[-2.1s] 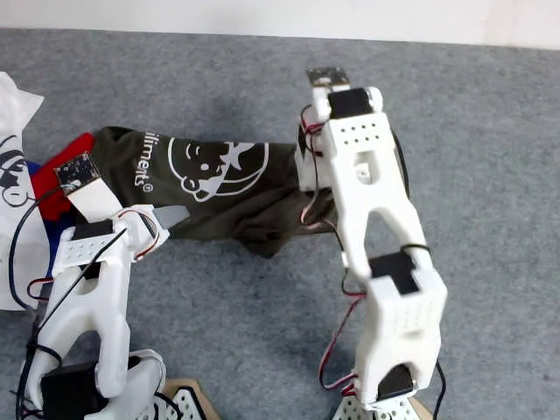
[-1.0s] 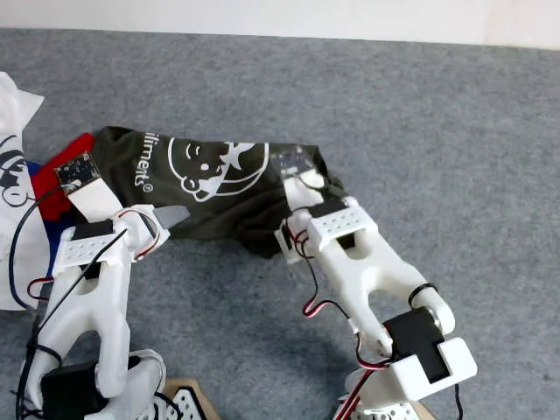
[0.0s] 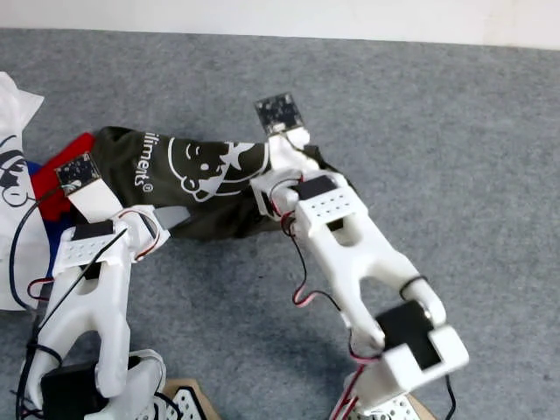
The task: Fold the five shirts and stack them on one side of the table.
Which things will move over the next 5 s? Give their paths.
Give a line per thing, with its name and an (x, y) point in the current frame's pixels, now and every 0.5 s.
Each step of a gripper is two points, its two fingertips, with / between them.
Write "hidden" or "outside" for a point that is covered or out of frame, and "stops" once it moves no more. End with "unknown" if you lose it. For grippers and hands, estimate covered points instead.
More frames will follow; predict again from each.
left gripper: (157, 227)/(190, 214) (161, 229)/(194, 216) (162, 228)/(195, 215) (162, 228)/(195, 215) (162, 228)/(195, 215) (162, 228)/(195, 215) (145, 213)/(182, 194) (105, 215)/(143, 193) (108, 205)/(132, 188) (118, 191)/(134, 180) (135, 175)/(143, 169)
right gripper: (277, 207)/(285, 204) (290, 195)/(298, 191) (287, 246)/(295, 242) (266, 238)/(274, 234) (261, 224)/(269, 220) (249, 204)/(257, 200) (255, 193)/(263, 190) (270, 234)/(277, 231) (270, 234)/(277, 231) (279, 230)/(287, 227) (296, 224)/(304, 221)

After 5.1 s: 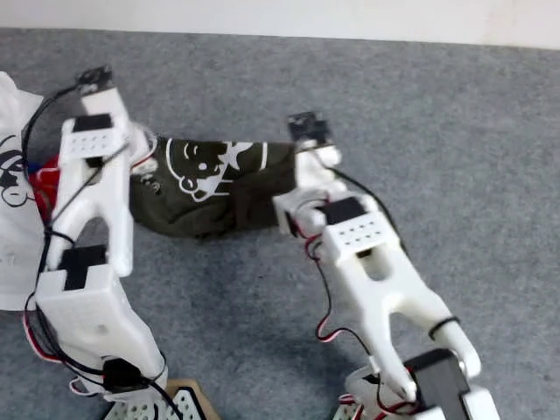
dark green printed shirt: (225, 185) (253, 184) (268, 182) (275, 183) (273, 193) (271, 196) (272, 197) (276, 201) (279, 206) stops
left gripper: (138, 172)/(145, 167) (218, 157)/(224, 156) (284, 178)/(291, 179) (305, 193)/(313, 194) (293, 182)/(344, 189) (231, 154)/(295, 153) (210, 156)/(221, 153) (202, 158)/(211, 155) (193, 159)/(201, 156) stops
right gripper: (299, 222)/(307, 220) (340, 227)/(349, 226) (351, 227)/(360, 227) (357, 225)/(366, 226) (369, 225)/(378, 226) (348, 223)/(357, 222) (331, 211)/(340, 210) (326, 217)/(336, 215) (320, 222)/(331, 220) (318, 210)/(329, 208) (314, 205)/(325, 203)

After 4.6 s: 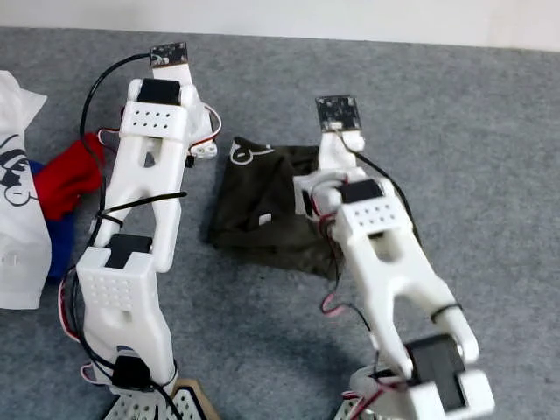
left gripper: (193, 159)/(201, 156) (194, 160)/(202, 157) (194, 160)/(202, 157) (194, 160)/(202, 157) (194, 160)/(202, 157) (194, 160)/(202, 157) (194, 160)/(202, 157) (194, 160)/(202, 157) (194, 160)/(202, 157) (200, 161)/(208, 157) (228, 164)/(236, 161)
right gripper: (318, 207)/(328, 206) (313, 204)/(324, 202) (308, 197)/(319, 194) (297, 209)/(314, 201) (297, 209)/(314, 201) (301, 218)/(317, 210) (316, 244)/(329, 238) (326, 246)/(336, 242) (302, 196)/(313, 192) (320, 199)/(332, 196) (328, 219)/(341, 215)

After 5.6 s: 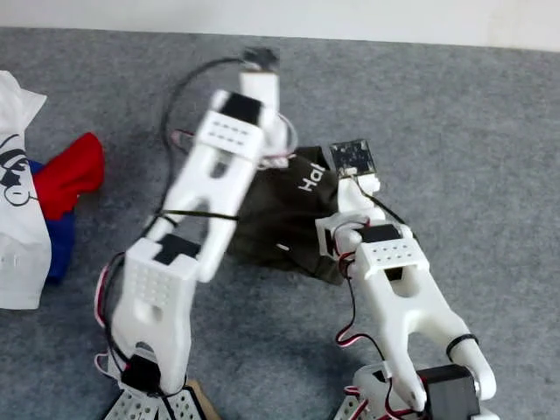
dark green printed shirt: (281, 207) (282, 207) (282, 207) (282, 207) (281, 206) (278, 204) (300, 198) (359, 187) (516, 241) (538, 287) (558, 333)
left gripper: (263, 167)/(270, 166) (241, 165)/(249, 164) (231, 163)/(239, 162) (215, 156)/(223, 154) (202, 151)/(209, 147) (200, 150)/(207, 146) (200, 150)/(207, 146) (200, 150)/(207, 146) (200, 150)/(207, 146) (200, 154)/(207, 150) (200, 157)/(207, 154)
right gripper: (338, 242)/(352, 238) (347, 244)/(361, 240) (359, 241)/(373, 239) (351, 231)/(371, 226) (337, 221)/(358, 214) (327, 213)/(341, 208) (350, 204)/(358, 204) (409, 197)/(417, 199) (548, 271)/(553, 278) outside outside

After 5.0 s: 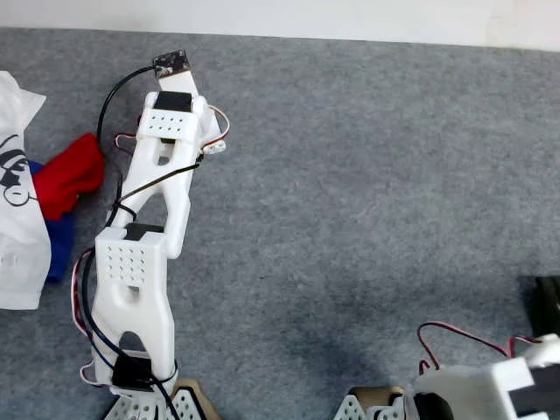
left gripper: (200, 157)/(207, 154) (200, 157)/(207, 154) (200, 157)/(207, 154) (200, 157)/(207, 154) (198, 157)/(205, 153) (134, 157)/(141, 152) (34, 171)/(45, 158) outside outside outside outside
right gripper: outside outside outside outside outside outside (411, 245)/(420, 246) (363, 266)/(372, 266) (354, 274)/(363, 273) stops

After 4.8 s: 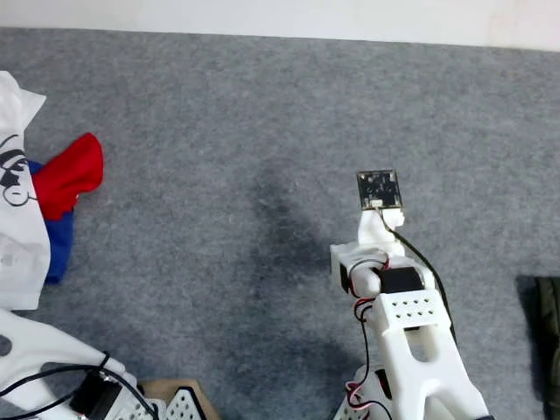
white printed shirt: (9, 194) (9, 194) (10, 193) (15, 188) (26, 177) (33, 174) (34, 173) (41, 167) (48, 161) (96, 159) (201, 166)
left gripper: outside outside outside outside (25, 148)/(28, 141) (42, 136)/(48, 129) (25, 132)/(32, 126) (61, 118)/(68, 111) (97, 103)/(104, 97) (191, 108)/(197, 104) (324, 161)/(331, 162)

